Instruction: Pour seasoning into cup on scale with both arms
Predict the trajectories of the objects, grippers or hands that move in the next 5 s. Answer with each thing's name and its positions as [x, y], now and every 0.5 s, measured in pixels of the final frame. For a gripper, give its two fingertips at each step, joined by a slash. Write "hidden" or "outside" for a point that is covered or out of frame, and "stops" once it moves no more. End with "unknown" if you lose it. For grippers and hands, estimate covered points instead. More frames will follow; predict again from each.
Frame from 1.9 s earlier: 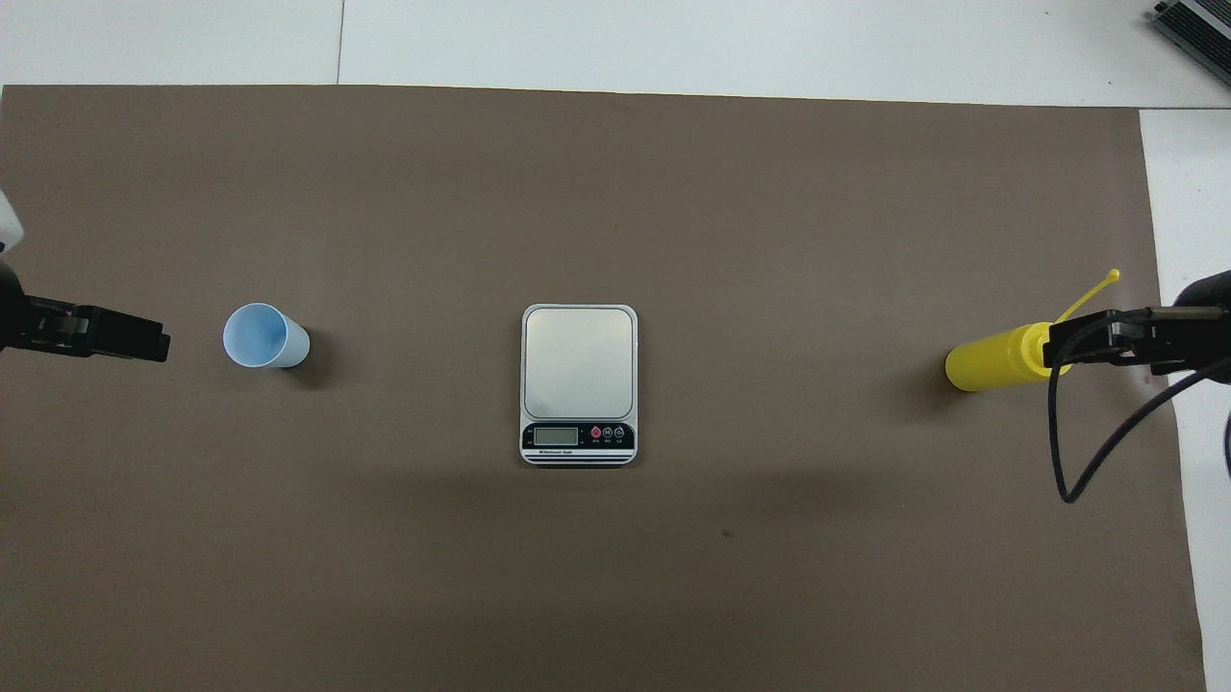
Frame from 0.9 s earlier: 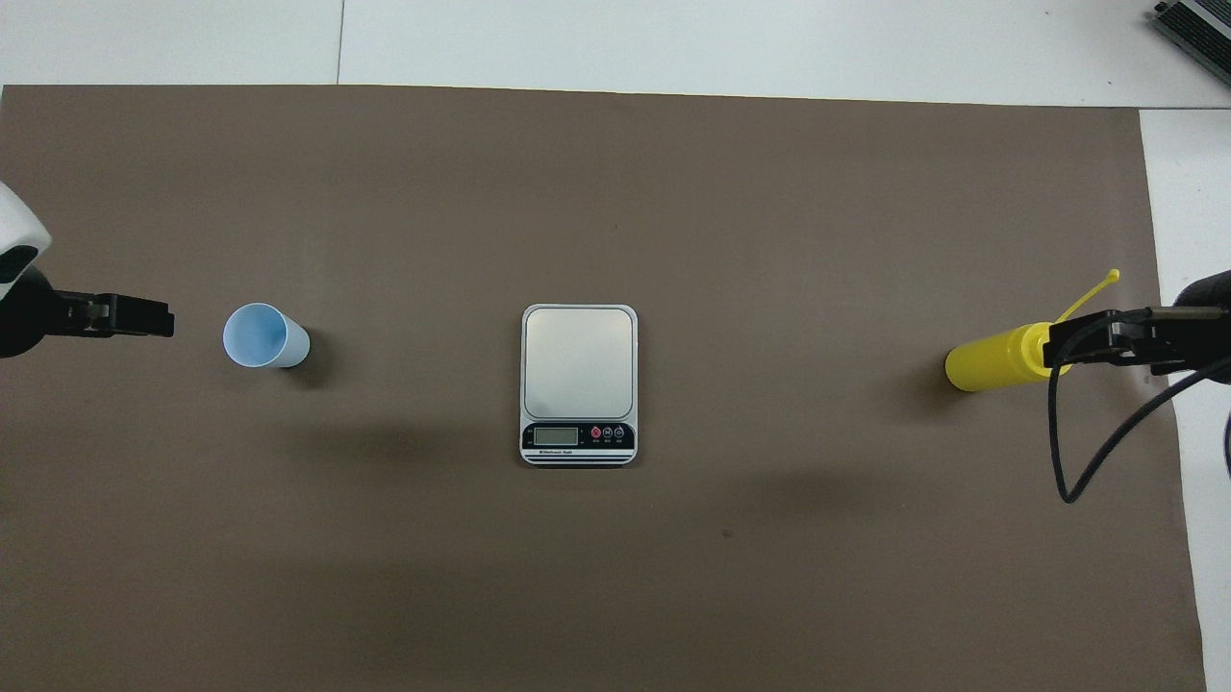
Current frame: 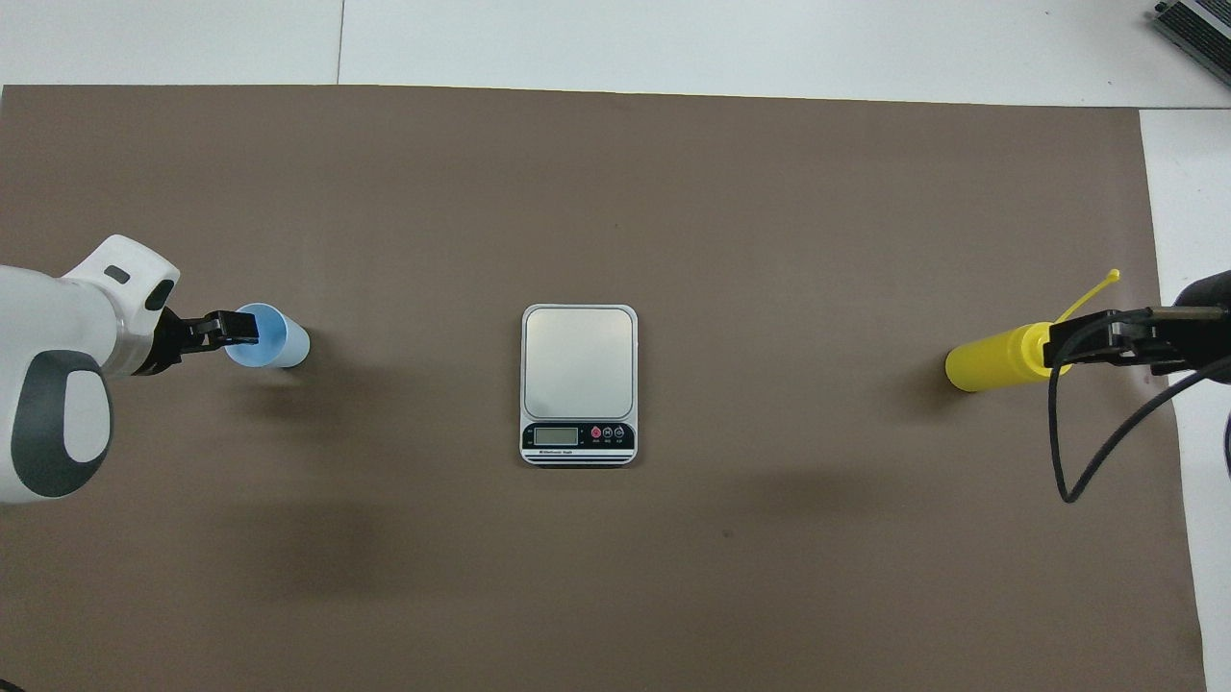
blue cup: [265, 336] [267, 336] [262, 331] [319, 305] [424, 306] [545, 333] [575, 340] stops
robot's left gripper: [246, 331]/[174, 350] [263, 343]/[209, 358] [238, 337]/[236, 338] [253, 294]/[250, 294] [407, 309]/[404, 310] [537, 339]/[535, 339] [549, 340]/[547, 340] [552, 347]/[549, 348] [561, 323]/[512, 329] [399, 300]/[312, 298] [243, 324]/[149, 313]
robot's right gripper: [1153, 361]/[1051, 355] [1153, 361]/[1051, 355] [1153, 361]/[1051, 355] [1153, 361]/[1051, 355] [1153, 361]/[1051, 355] [1153, 361]/[1051, 355] [1153, 361]/[1051, 355] [1153, 361]/[1051, 355] [1153, 361]/[1051, 355] [1179, 377]/[1077, 369] [1217, 377]/[1115, 357]

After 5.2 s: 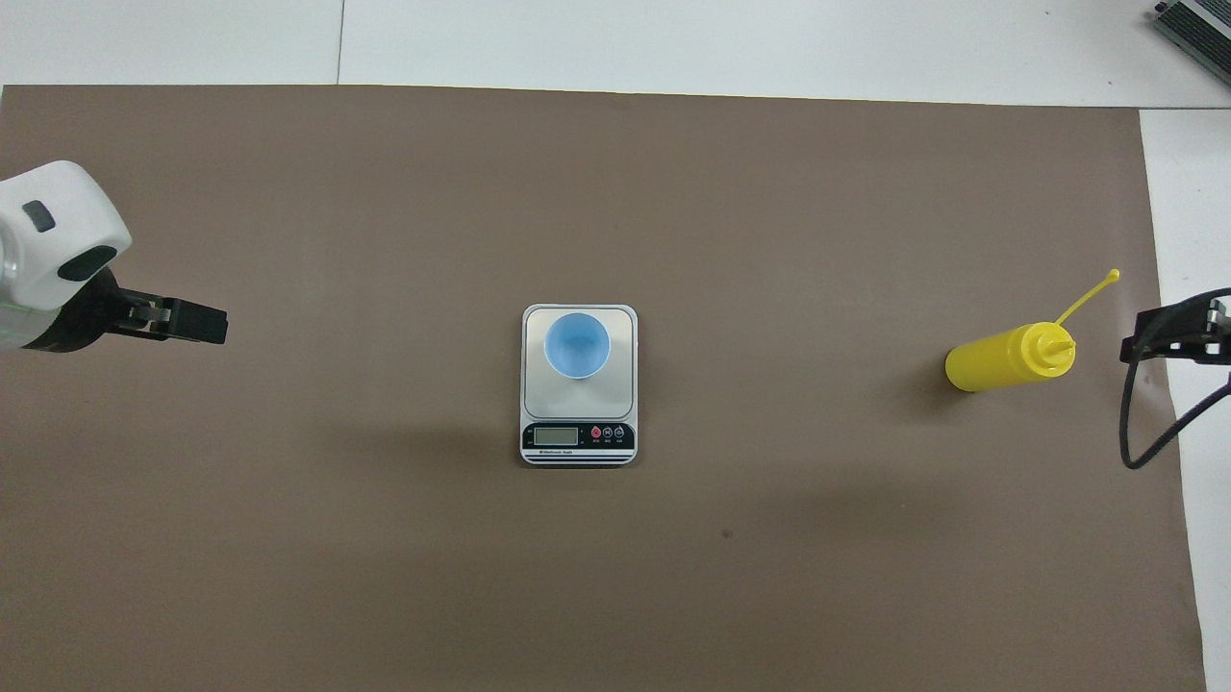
robot's left gripper: [212, 328]/[115, 317] [140, 329]/[32, 322] [150, 330]/[44, 325] [155, 337]/[49, 333] stops
robot's right gripper: outside/[1132, 350] outside/[1185, 312] outside/[1227, 256] [1197, 306]/[1156, 237] [1137, 321]/[1111, 251] [1101, 357]/[1074, 288] [1070, 380]/[1044, 311] [1046, 388]/[1026, 319] [1033, 398]/[1014, 329] [1029, 399]/[1012, 330] [1014, 388]/[1006, 320]

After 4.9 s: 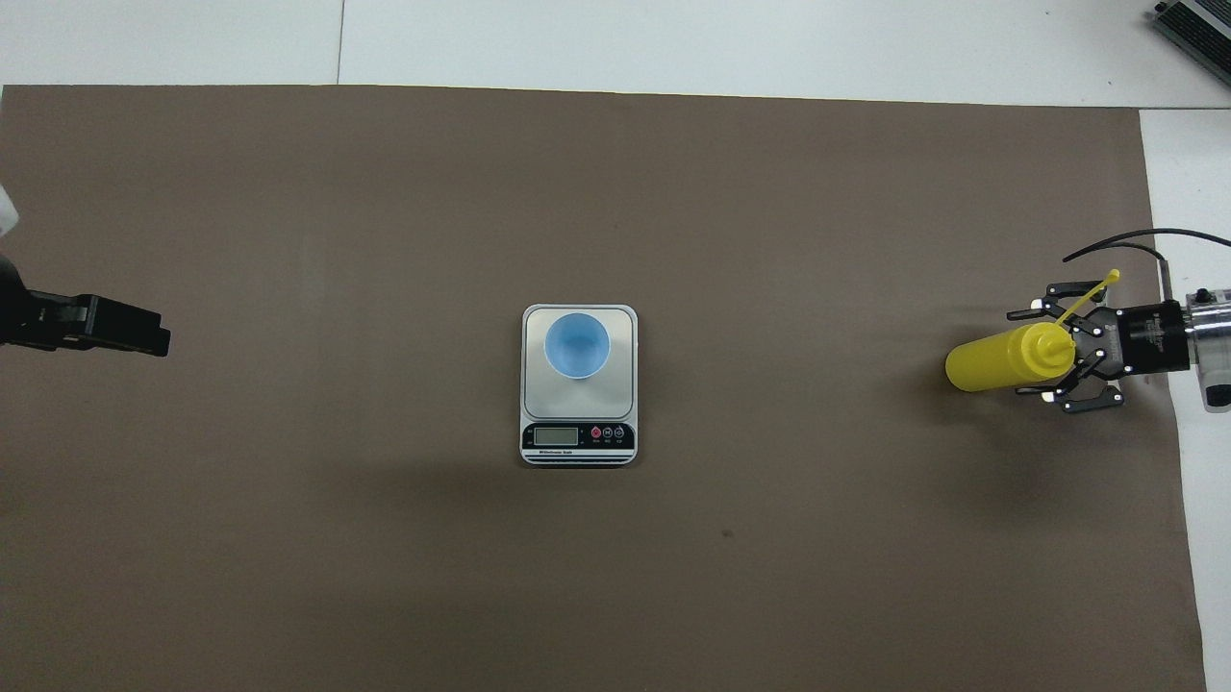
yellow squeeze bottle: [1010, 358] [1010, 350] [1000, 310] [903, 290] [738, 290] [692, 274] [685, 239] [680, 219] [655, 223] [645, 221] [644, 227]
robot's right gripper: [1016, 387]/[1008, 319] [1000, 376]/[996, 332] [988, 337]/[987, 295] [897, 315]/[896, 273] [758, 315]/[753, 273] [699, 297]/[684, 258] [698, 264]/[675, 228] [712, 227]/[683, 196] [663, 239]/[634, 211] [656, 236]/[626, 210] [657, 241]/[626, 217]

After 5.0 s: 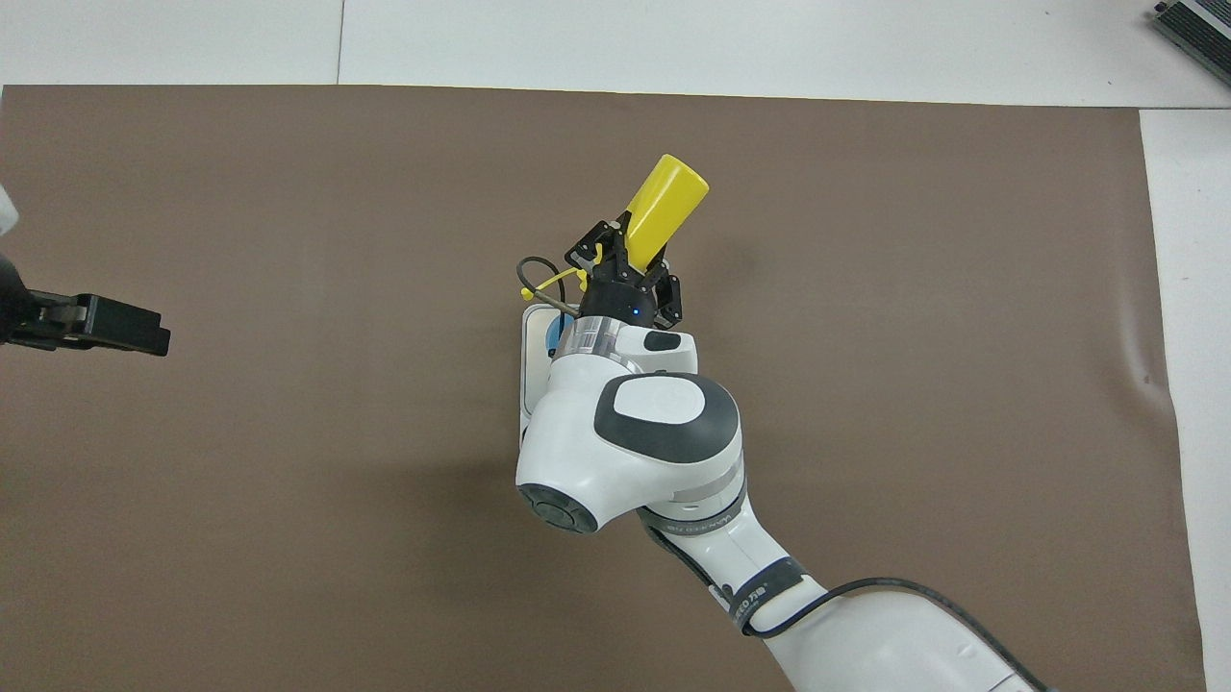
yellow squeeze bottle: [644, 227] [656, 223] [698, 214] [725, 216] [786, 208] [858, 234] [942, 289] [970, 332] [998, 337] [1009, 332] [1007, 329]
robot's right gripper: [657, 241]/[626, 217] [656, 247]/[629, 217] [710, 238]/[694, 197] [748, 233]/[749, 186] [788, 237]/[794, 192] [850, 267]/[853, 222] [930, 318]/[928, 275] [957, 358]/[950, 318] [994, 356]/[985, 317] [1003, 357]/[993, 315] [1029, 357]/[1014, 286]

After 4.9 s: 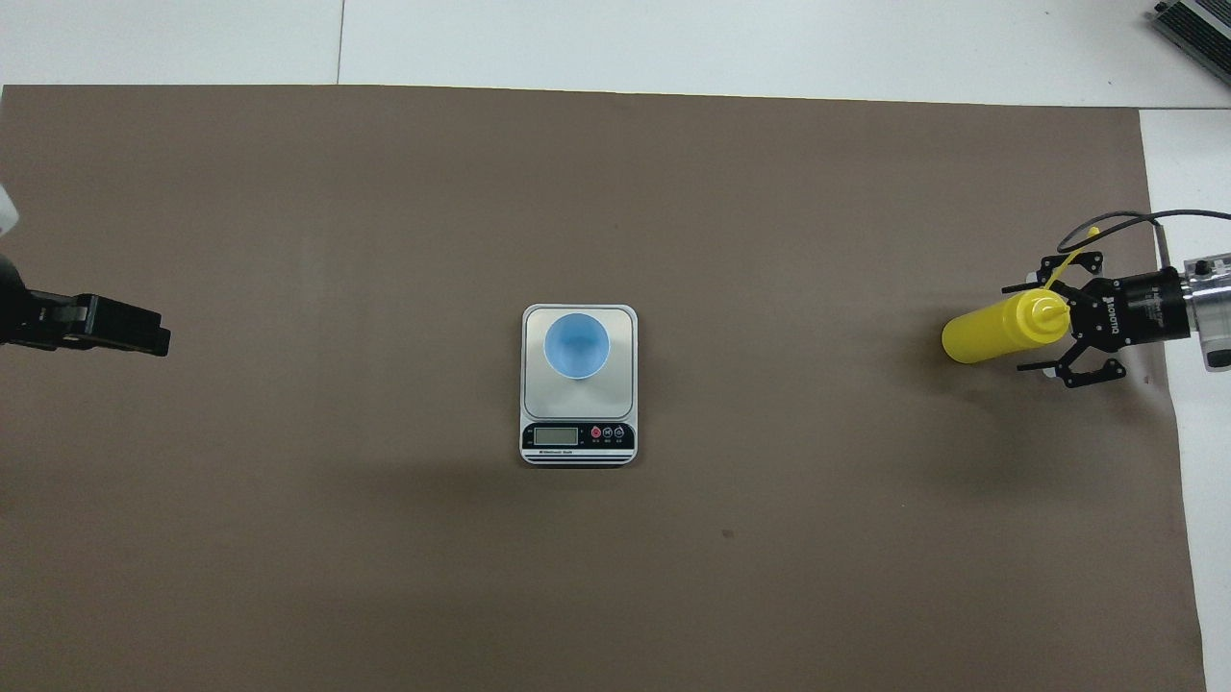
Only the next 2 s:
robot's right gripper: [1017, 363]/[1003, 293] [1100, 342]/[1064, 276] [1135, 301]/[1090, 246] [1132, 267]/[1057, 237] [1123, 280]/[1032, 263]

